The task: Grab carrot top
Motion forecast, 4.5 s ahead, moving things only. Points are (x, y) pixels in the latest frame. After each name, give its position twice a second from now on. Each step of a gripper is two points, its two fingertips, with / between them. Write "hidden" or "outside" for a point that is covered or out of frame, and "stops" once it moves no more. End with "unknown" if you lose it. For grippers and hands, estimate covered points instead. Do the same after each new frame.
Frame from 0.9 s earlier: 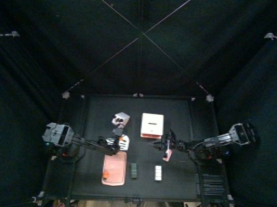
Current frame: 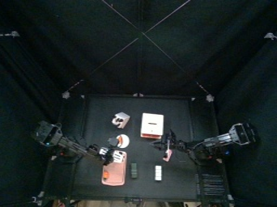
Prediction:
robot's left gripper: (115, 150)/(123, 154) (108, 163)/(116, 167) (108, 167)/(116, 172) (101, 175)/(110, 179) (101, 175)/(110, 180) (102, 174)/(110, 178) stops

